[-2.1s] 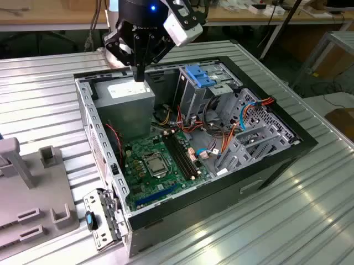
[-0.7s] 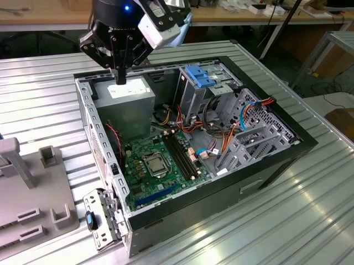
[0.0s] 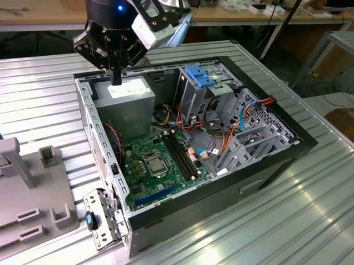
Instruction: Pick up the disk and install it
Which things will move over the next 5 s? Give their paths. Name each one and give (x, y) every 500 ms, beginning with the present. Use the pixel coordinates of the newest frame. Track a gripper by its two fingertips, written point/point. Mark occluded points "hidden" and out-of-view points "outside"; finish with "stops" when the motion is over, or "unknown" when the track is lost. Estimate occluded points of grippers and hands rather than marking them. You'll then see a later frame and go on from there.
gripper: (119, 83)/(119, 83) (114, 84)/(113, 84) (109, 85)/(109, 85) (105, 86)/(105, 86) (100, 86)/(100, 86) (94, 87)/(93, 88) (85, 89)/(84, 89) (73, 91)/(73, 91) (64, 92)/(63, 92) (59, 91)/(58, 91) (55, 87)/(55, 87)

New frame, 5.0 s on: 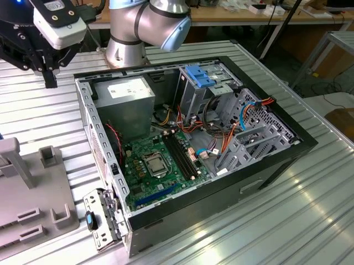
gripper: (55, 87)/(55, 87) (50, 82)/(50, 82) (40, 81)/(40, 81) (24, 83)/(23, 84) (13, 85)/(13, 85) outside outside outside outside outside outside

